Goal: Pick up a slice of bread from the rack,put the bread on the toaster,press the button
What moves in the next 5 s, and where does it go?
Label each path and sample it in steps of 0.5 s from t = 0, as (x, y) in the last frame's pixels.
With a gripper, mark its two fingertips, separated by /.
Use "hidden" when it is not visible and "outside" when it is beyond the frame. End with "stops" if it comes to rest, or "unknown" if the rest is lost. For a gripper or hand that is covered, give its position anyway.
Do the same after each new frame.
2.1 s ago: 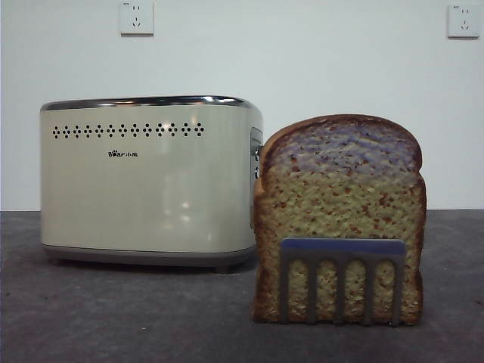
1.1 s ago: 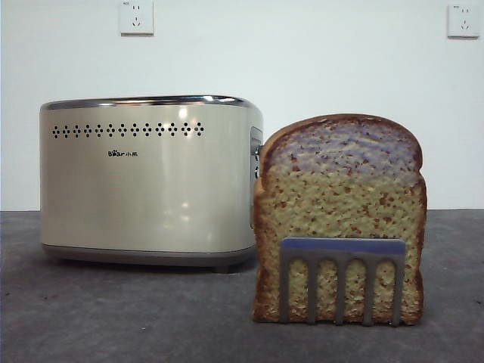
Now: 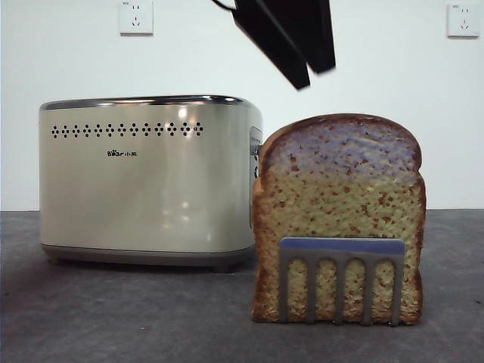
slice of bread: (339, 221) (339, 221) (338, 209) hidden hidden (154, 0) (134, 32) (139, 65) (152, 95) (147, 105) (143, 106)
left gripper: (325, 70)/(303, 87) (336, 144)/(318, 143) (328, 149)/(320, 145) outside outside outside outside (129, 45)/(132, 45) (144, 72)/(147, 72) (149, 79)/(155, 81) outside

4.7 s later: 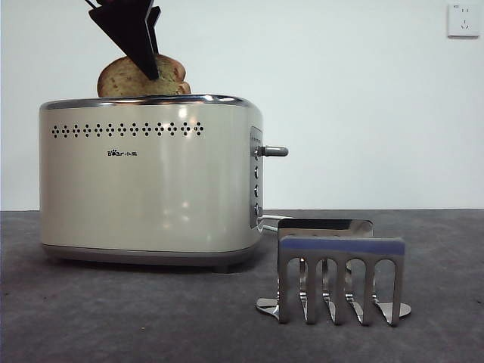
slice of bread: (143, 106) (142, 106) (142, 106) (142, 106) (142, 106) (143, 122) (143, 138) (144, 147) (144, 149) (143, 146) (142, 118)
silver toaster lever: (274, 151) (274, 151) (274, 151) (274, 151) (274, 151) (274, 166) (274, 181) (274, 195) (274, 198) (274, 193) (274, 163)
right gripper: outside outside (355, 39)/(356, 43) (299, 101)/(301, 104) (283, 125)/(285, 128) (275, 154)/(276, 157) (275, 173)/(277, 176) (275, 186)/(277, 189) (275, 189)/(277, 192) (274, 184)/(276, 187) (280, 102)/(283, 104)

